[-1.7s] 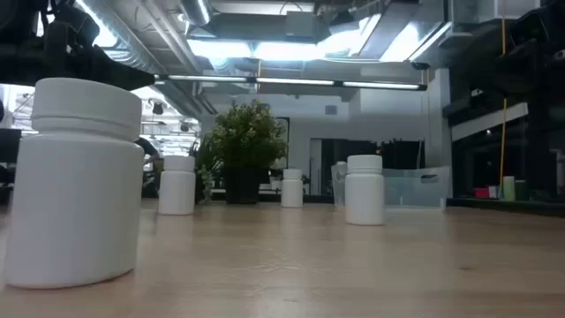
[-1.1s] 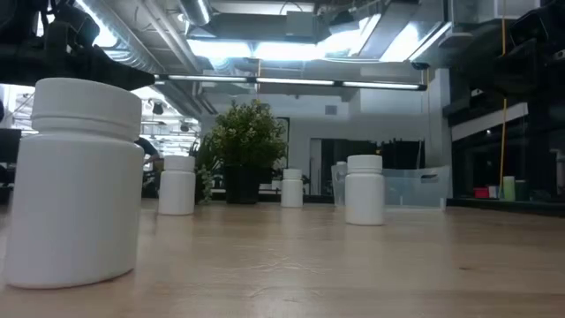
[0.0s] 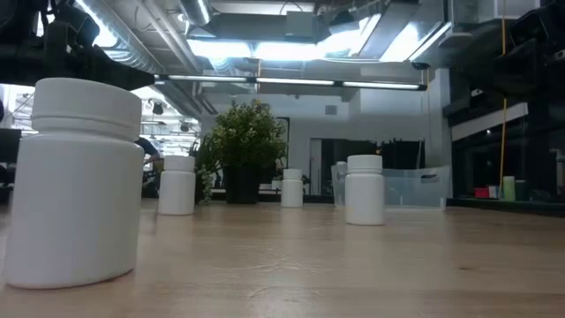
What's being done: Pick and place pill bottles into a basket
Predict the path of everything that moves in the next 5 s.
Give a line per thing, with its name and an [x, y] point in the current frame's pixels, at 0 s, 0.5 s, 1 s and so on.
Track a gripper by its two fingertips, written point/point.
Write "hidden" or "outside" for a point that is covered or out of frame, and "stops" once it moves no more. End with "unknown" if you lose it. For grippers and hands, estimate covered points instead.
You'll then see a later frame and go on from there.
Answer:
robot's right gripper: [461, 73]/[461, 73] [461, 73]/[461, 73] [461, 73]/[461, 73] [461, 73]/[461, 73] [461, 73]/[461, 73] [461, 73]/[461, 73] [461, 73]/[461, 73] [461, 73]/[461, 73] [460, 74]/[459, 74] [449, 76]/[449, 76] [449, 76]/[449, 76]

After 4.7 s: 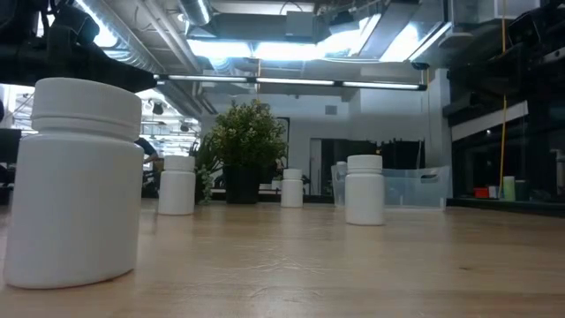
robot's left gripper: [157, 85]/[153, 79] [156, 98]/[156, 91] [151, 102]/[161, 98] [143, 99]/[157, 97] [112, 123]/[128, 126] [82, 143]/[98, 149] [93, 147]/[109, 151] [91, 151]/[109, 154] [87, 162]/[104, 168] [91, 167]/[107, 172] [90, 169]/[106, 173]

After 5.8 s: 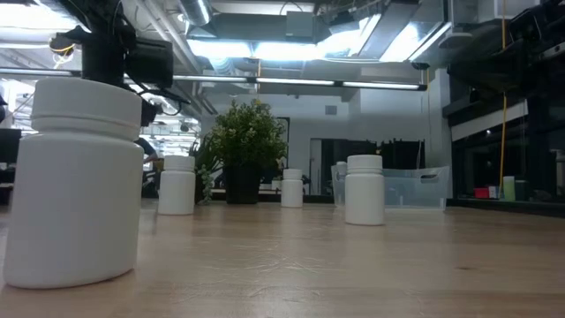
white pill bottle: hidden [145, 156] [181, 149] [217, 141] [244, 137] [248, 134] [249, 129] [247, 129] [244, 129] [247, 127] [254, 119]
robot's left gripper: [101, 170]/[109, 172] [140, 145]/[144, 143] [182, 132]/[185, 129] [210, 134]/[211, 133] [239, 127]/[241, 126] [244, 124]/[242, 123] [243, 119]/[240, 118] [239, 118]/[234, 118] [239, 118]/[234, 118] [242, 117]/[237, 116] [250, 109]/[244, 108]
robot's right gripper: [449, 71]/[449, 71] [445, 75]/[444, 75] [445, 75]/[444, 75] [441, 76]/[441, 76] [424, 78]/[424, 78] [370, 78]/[370, 79] [327, 79]/[324, 82] [288, 86]/[287, 92] [259, 100]/[261, 104] [253, 108]/[258, 111] [248, 113]/[253, 116]

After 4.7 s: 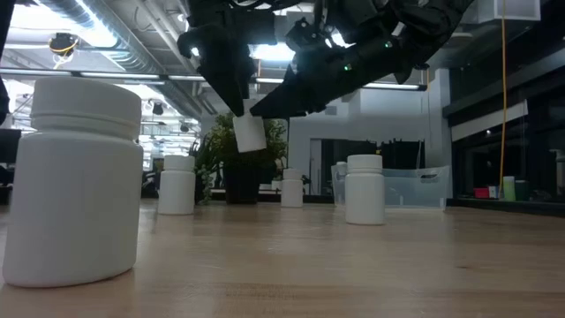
white pill bottle: [249, 125] [258, 115] [258, 114] [257, 115] [257, 116] [262, 110] [276, 95] [281, 104] [331, 103] [356, 120] [362, 139]
robot's left gripper: [245, 115]/[239, 114] [253, 105]/[248, 103] [252, 105]/[247, 103] [252, 105]/[246, 103] [245, 100]/[235, 97] [232, 65]/[223, 60] [211, 67]/[209, 66] [184, 72]/[183, 72] [173, 81]/[173, 81] [179, 72]/[179, 72] [179, 72]/[179, 72]
robot's right gripper: [252, 113]/[257, 116] [248, 114]/[253, 116] [247, 112]/[253, 115] [247, 111]/[250, 113] [246, 108]/[249, 109] [251, 106]/[252, 107] [268, 93]/[268, 95] [273, 103]/[274, 104] [323, 101]/[327, 103] [353, 113]/[359, 115] [352, 136]/[359, 138]

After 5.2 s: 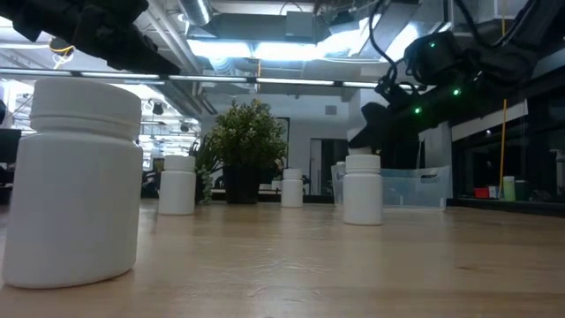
white pill bottle: [359, 148] [363, 156] [366, 160] [364, 167] hidden hidden hidden hidden hidden hidden hidden
robot's right gripper: [348, 146]/[356, 147] [351, 155]/[359, 156] [355, 158]/[364, 159] [353, 170]/[363, 172] [345, 176]/[355, 176] [343, 176]/[356, 177] [341, 171]/[354, 172] [339, 139]/[352, 141] [347, 124]/[350, 125] [360, 103]/[359, 103] [379, 119]/[378, 119]

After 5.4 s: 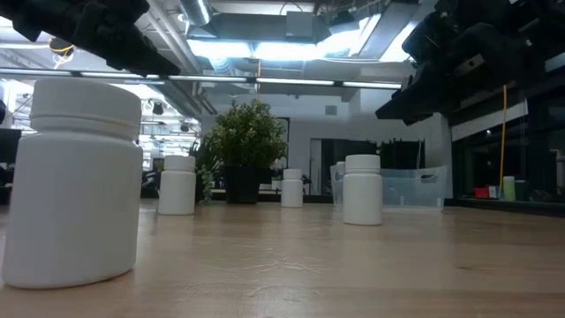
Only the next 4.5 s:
white pill bottle: [364, 190] [364, 190] [364, 190] [364, 190] [364, 190] [364, 190] [364, 190] [364, 190] [362, 190] [358, 180]
robot's right gripper: [377, 115]/[376, 116] [393, 107]/[382, 112] [401, 112]/[384, 121] [394, 79]/[375, 92] [394, 70]/[369, 89] [377, 119]/[354, 130] [370, 169]/[350, 170] [365, 173]/[346, 173] [361, 173]/[350, 173] [357, 167]/[347, 168]

